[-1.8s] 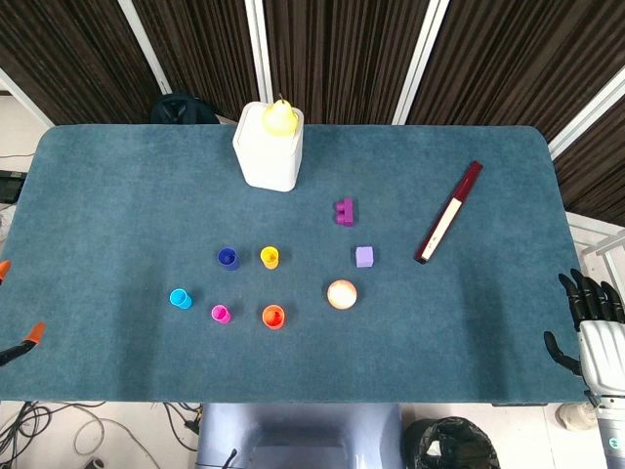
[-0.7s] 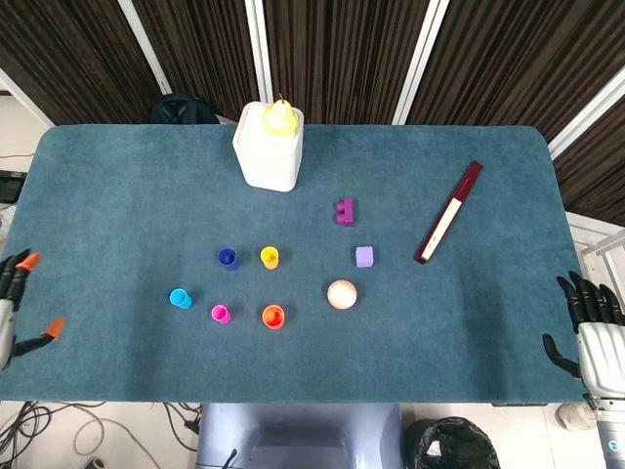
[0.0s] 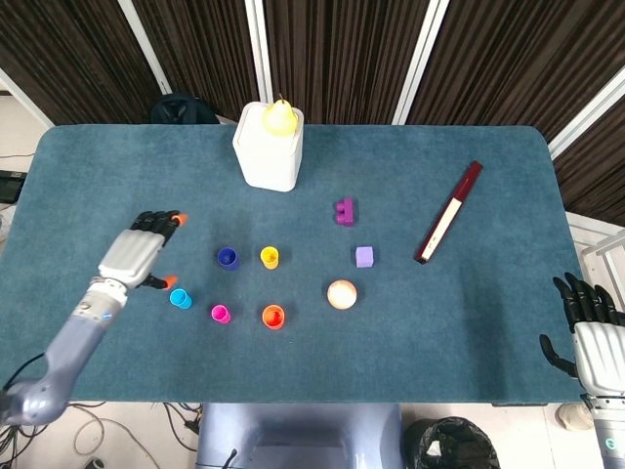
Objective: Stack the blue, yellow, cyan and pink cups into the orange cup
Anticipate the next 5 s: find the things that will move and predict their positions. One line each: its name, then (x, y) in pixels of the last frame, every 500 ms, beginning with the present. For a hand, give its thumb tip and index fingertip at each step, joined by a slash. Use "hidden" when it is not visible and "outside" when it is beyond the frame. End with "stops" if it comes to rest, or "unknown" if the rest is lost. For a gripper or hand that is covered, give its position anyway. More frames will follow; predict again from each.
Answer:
blue cup: (228, 259) (228, 259) (228, 259) (228, 259) (228, 259) (229, 261) (244, 260) (248, 276) (259, 300) (265, 311) (271, 313)
left robot hand: (175, 278)/(186, 216) (205, 278)/(217, 223) (224, 277)/(236, 231) (225, 276)/(235, 238) (226, 275)/(233, 244) (228, 273)/(235, 248) (242, 272)/(250, 248) (245, 288)/(256, 264) (255, 313)/(268, 289) (261, 323)/(275, 300) (266, 325)/(281, 301)
right robot hand: (543, 336)/(555, 278) (544, 336)/(556, 278) (545, 335)/(558, 277) (546, 334)/(560, 277) (546, 333)/(559, 277) (547, 332)/(561, 276) (547, 331)/(562, 275) (550, 331)/(566, 275) (552, 331)/(571, 273) (555, 330)/(575, 272) (558, 329)/(579, 272)

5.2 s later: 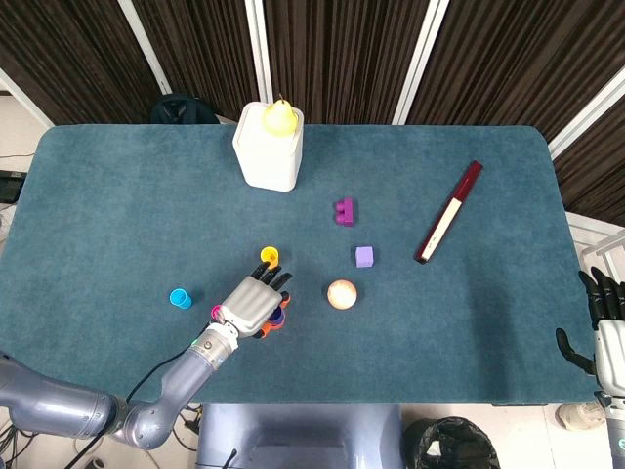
yellow cup: (270, 257) (270, 257) (270, 257) (270, 257) (270, 257) (270, 257) (266, 259) (269, 259) (274, 271) (271, 306) (271, 317)
left robot hand: (269, 325)/(284, 302) (269, 320)/(291, 287) (267, 301)/(290, 257) (259, 274)/(276, 232) (258, 271)/(273, 234) (267, 274)/(280, 247) (263, 269)/(274, 247) (266, 269)/(277, 247) (269, 281)/(283, 259) (264, 316)/(281, 294) (265, 326)/(282, 306)
right robot hand: (559, 329)/(580, 272) (560, 329)/(583, 272) (564, 329)/(587, 271) (573, 326)/(597, 270) (574, 325)/(598, 270) (577, 324)/(602, 270) (577, 324)/(603, 270) (579, 324)/(605, 270) (578, 324)/(605, 269) (578, 323)/(605, 269) (582, 323)/(610, 269)

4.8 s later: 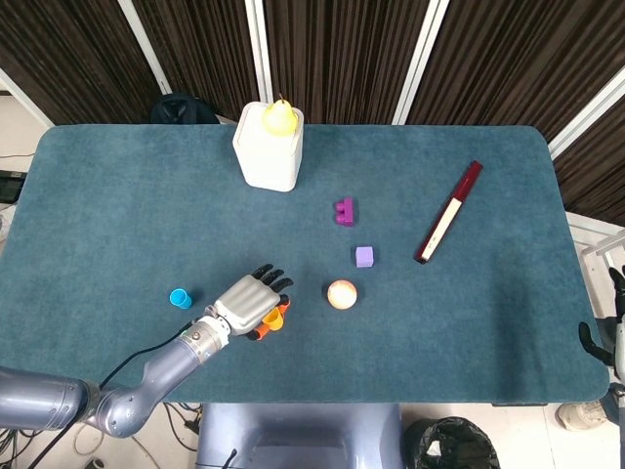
cyan cup: (181, 299) (181, 299) (181, 299) hidden hidden (181, 299) (181, 299) (181, 299) (185, 295) (202, 293) (238, 300)
left robot hand: (267, 327)/(283, 307) (263, 325)/(280, 305) (261, 322)/(278, 302) (230, 311)/(251, 279) (197, 301)/(219, 261) (165, 305)/(182, 268) (170, 309)/(185, 279) (174, 308)/(185, 286) (179, 305)/(189, 284) (196, 303)/(207, 281) (231, 310)/(243, 289)

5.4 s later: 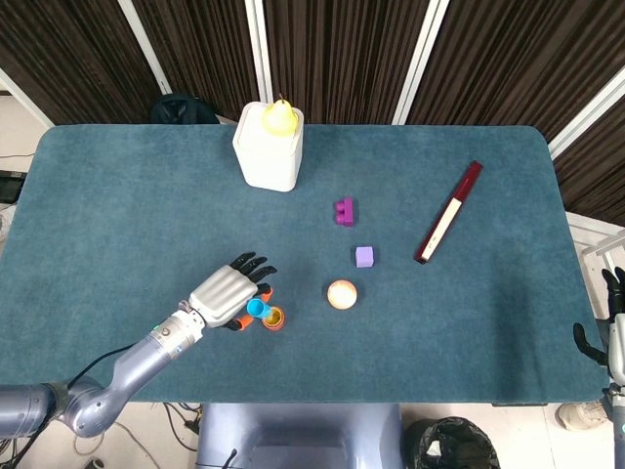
cyan cup: (259, 309) (268, 311) (269, 314) stops
pink cup: hidden hidden hidden hidden (221, 314) (221, 314) (221, 314) (219, 314) (227, 310) (237, 305) (266, 307)
left robot hand: (251, 318)/(266, 297) (260, 320)/(274, 300) (261, 322)/(278, 301) (250, 320)/(278, 287) (219, 322)/(244, 291) (210, 324)/(230, 298) (211, 323)/(225, 302) (211, 322)/(223, 304) (219, 317)/(231, 300) (228, 312)/(241, 294) (257, 313)/(270, 296)

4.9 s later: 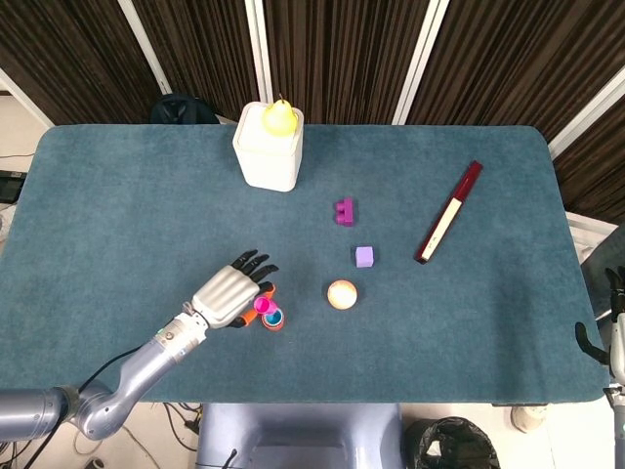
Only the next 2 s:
pink cup: (265, 306) (273, 312) stops
left robot hand: (255, 312)/(269, 295) (264, 318)/(277, 301) (257, 319)/(274, 298) (244, 316)/(274, 276) (210, 292)/(235, 244)
right robot hand: (578, 323)/(606, 270) (581, 323)/(610, 270) (579, 323)/(608, 270) (577, 324)/(605, 270) (566, 325)/(590, 271)

